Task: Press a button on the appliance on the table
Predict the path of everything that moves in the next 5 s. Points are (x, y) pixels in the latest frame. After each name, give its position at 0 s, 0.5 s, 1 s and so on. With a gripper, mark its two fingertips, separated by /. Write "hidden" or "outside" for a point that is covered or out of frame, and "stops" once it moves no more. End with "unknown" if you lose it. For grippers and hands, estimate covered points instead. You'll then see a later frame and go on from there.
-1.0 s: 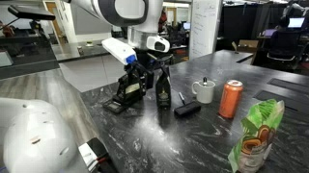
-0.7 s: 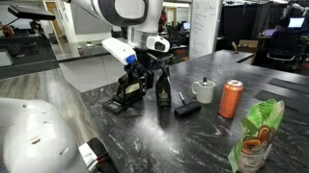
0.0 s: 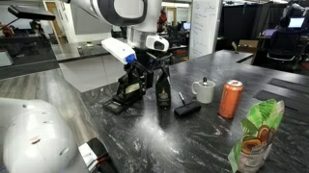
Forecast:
gripper: (143, 94)/(131, 83) (135, 92)/(124, 85) (126, 95)/(115, 89) (131, 90)/(126, 88) (121, 92)/(121, 92) (116, 96)/(116, 96) (116, 96)/(116, 96) (116, 95)/(116, 95) (118, 93)/(118, 93) (119, 94)/(119, 94) (121, 103)/(121, 103)

